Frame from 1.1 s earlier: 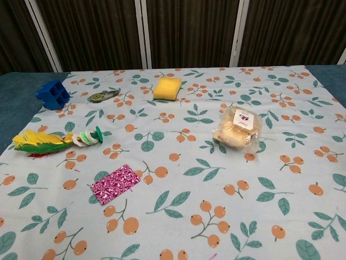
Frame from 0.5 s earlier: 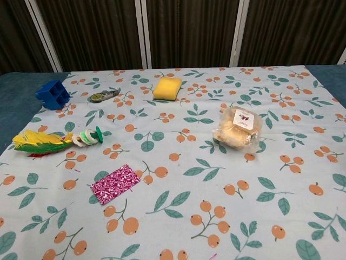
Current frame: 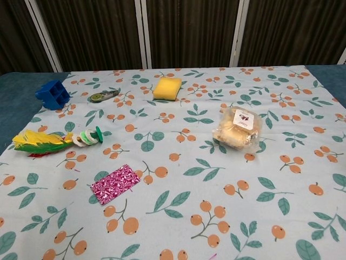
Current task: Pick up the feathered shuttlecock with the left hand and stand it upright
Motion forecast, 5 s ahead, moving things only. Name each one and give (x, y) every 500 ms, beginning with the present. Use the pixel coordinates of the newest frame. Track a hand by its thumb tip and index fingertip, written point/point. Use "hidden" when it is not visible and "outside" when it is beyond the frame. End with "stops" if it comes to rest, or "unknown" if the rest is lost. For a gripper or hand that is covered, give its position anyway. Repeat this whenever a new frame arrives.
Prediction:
feathered shuttlecock: (55, 142) (55, 142) (55, 142) (55, 142) (55, 142) (55, 142) (54, 143) (55, 142) (54, 123) (39, 93) (57, 97)
left robot hand: outside outside outside (4, 144)/(9, 133) (18, 146)/(22, 136) (21, 144)/(25, 138) (21, 146)/(22, 137) (22, 144)/(23, 134) (20, 112)/(23, 103) (24, 61)/(36, 55) (39, 65)/(51, 60)

